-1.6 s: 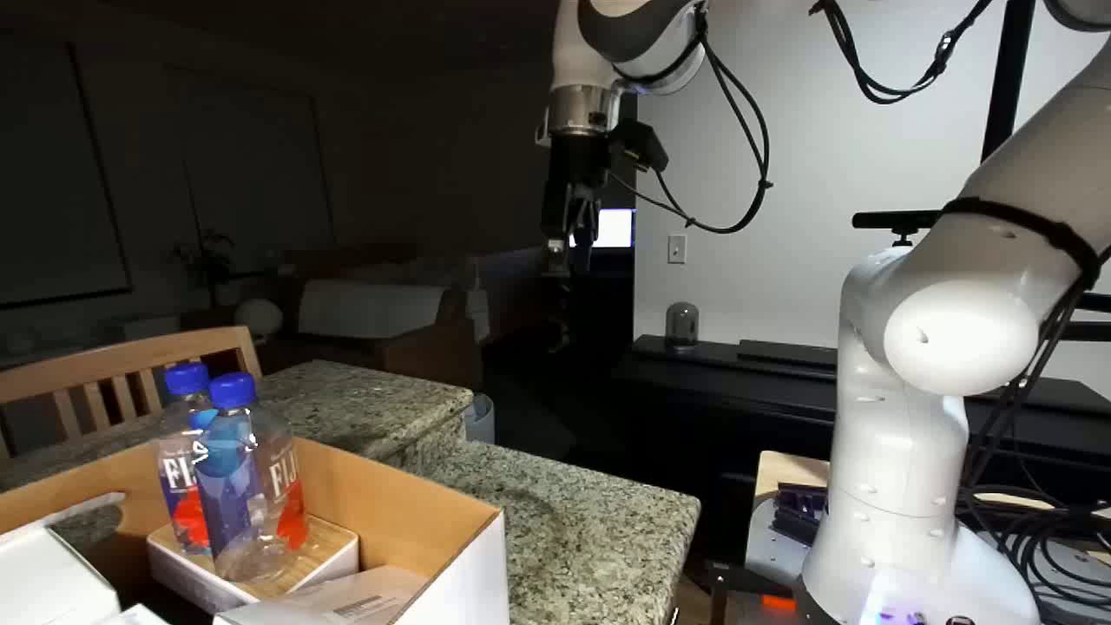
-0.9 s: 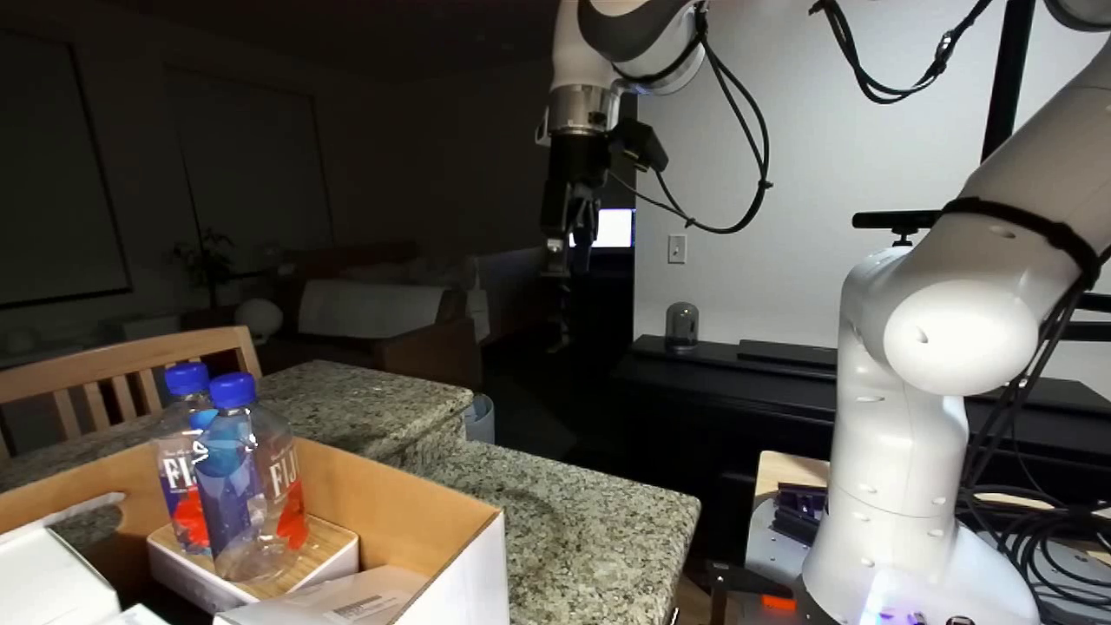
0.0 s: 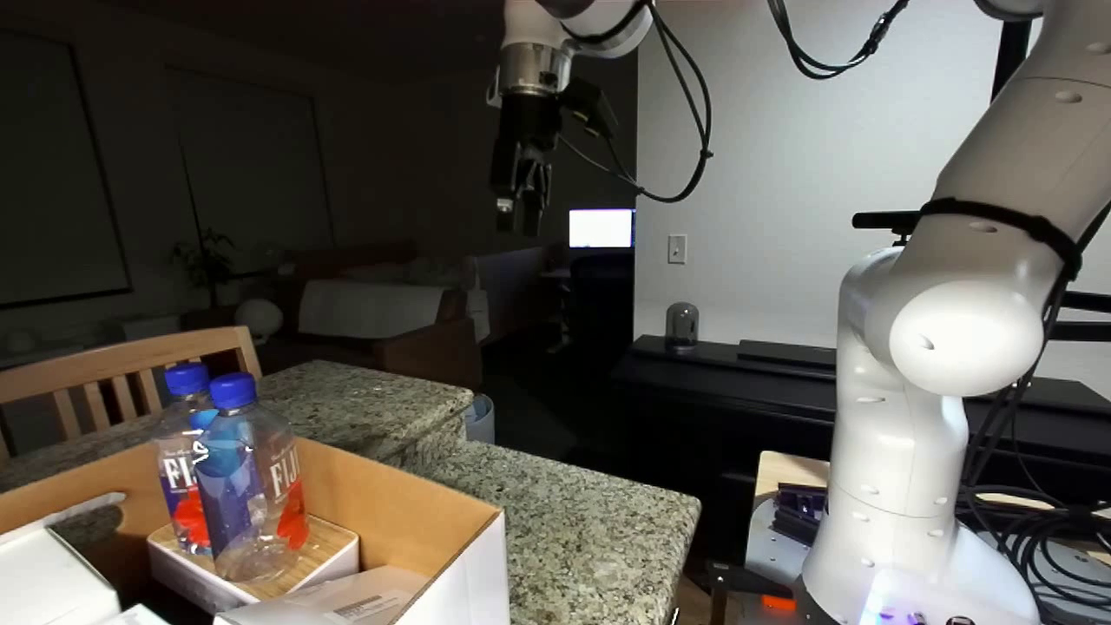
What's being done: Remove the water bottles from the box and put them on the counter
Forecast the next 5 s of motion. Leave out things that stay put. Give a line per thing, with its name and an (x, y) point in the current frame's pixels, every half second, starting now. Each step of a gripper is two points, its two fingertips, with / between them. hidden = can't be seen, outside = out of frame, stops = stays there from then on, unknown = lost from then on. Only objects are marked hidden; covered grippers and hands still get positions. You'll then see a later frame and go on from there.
Fiji water bottle with blue cap: (250, 483) (250, 483) (250, 483) (251, 482) (253, 481) (253, 481) (253, 481) (254, 482) (254, 483) (255, 484) (273, 420)
black robot gripper: (503, 231)/(530, 234) (373, 271)/(414, 275) (243, 310)/(299, 315) (171, 350)/(235, 343) (137, 390)/(205, 362) (140, 405)/(203, 373) (168, 403)/(219, 378) (188, 403)/(231, 381) (204, 403)/(239, 382) (219, 403)/(248, 384) (239, 346)/(269, 330)

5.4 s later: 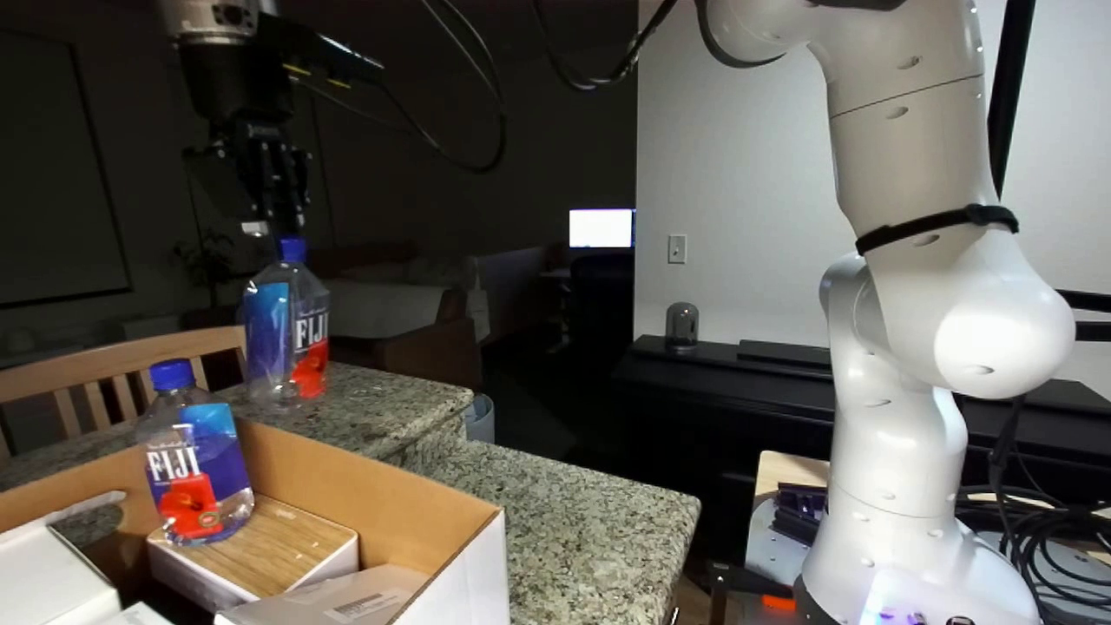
Fiji water bottle with blue cap: (286, 326) (330, 322) (315, 352) (306, 378) (317, 392) (322, 400) (331, 401) stops
black robot gripper: (266, 257)/(292, 246) (308, 262)/(332, 251) (297, 301)/(320, 289) (288, 333)/(312, 321) (294, 348)/(320, 336) (291, 354)/(325, 340) (274, 354)/(332, 334) (264, 351)/(335, 328) (258, 340)/(328, 319) (191, 275)/(276, 259) (121, 293)/(217, 279)

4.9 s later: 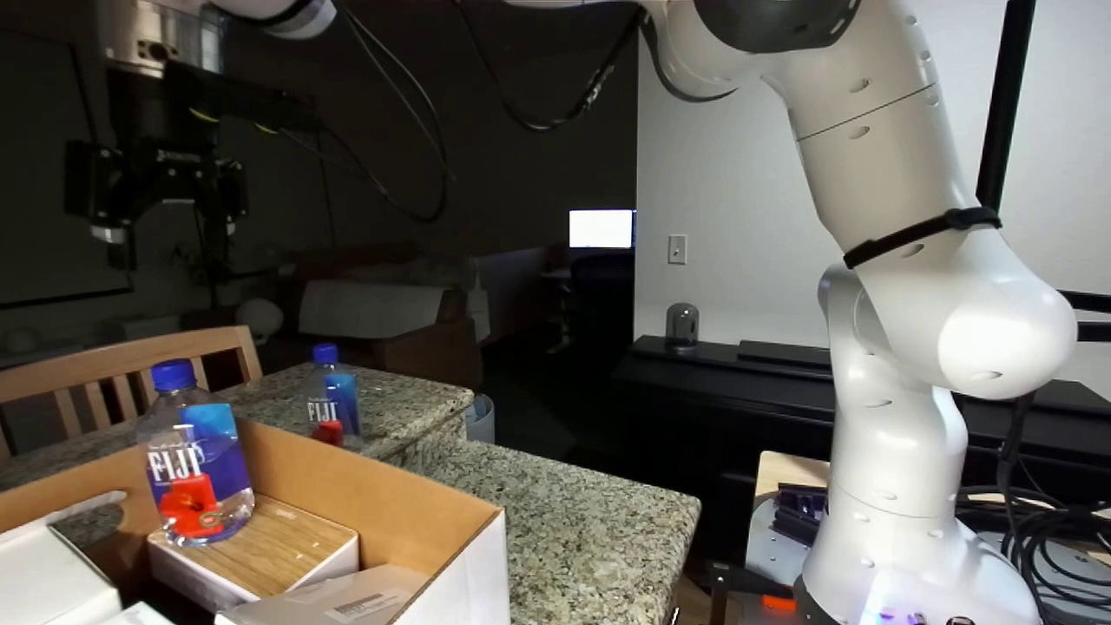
Fiji water bottle with blue cap: (194, 458) (194, 458) (194, 458) (188, 460) (183, 462) (184, 462) (183, 462) (179, 460) (178, 433) (204, 343) (271, 255)
black robot gripper: (120, 269)/(217, 260) (123, 357)/(219, 330) (149, 385)/(210, 362) (172, 395)/(201, 380) (169, 395)/(200, 382) (148, 399)/(202, 377) (130, 400)/(198, 370) (132, 394)/(172, 373) (129, 367)/(168, 348) (159, 274)/(193, 263) (234, 191)/(263, 182)

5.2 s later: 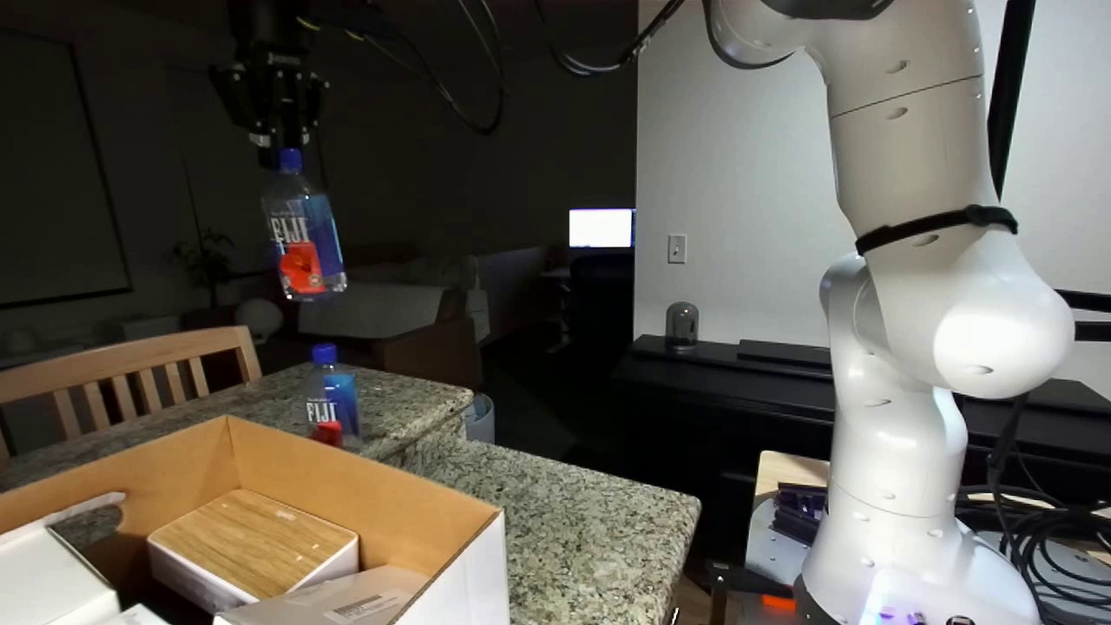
Fiji water bottle with blue cap: (302, 229) (314, 245) (326, 260) (344, 275) (352, 297) (357, 318) (361, 325) (372, 372) (376, 380) stops
black robot gripper: (269, 168)/(295, 160) (283, 187)/(307, 179) (297, 207)/(319, 198) (319, 225)/(341, 218) (327, 250)/(349, 243) (333, 272)/(353, 265) (338, 280)/(359, 273) (350, 326)/(372, 319) (354, 335)/(376, 328) (344, 336)/(382, 325) (326, 302)/(378, 294)

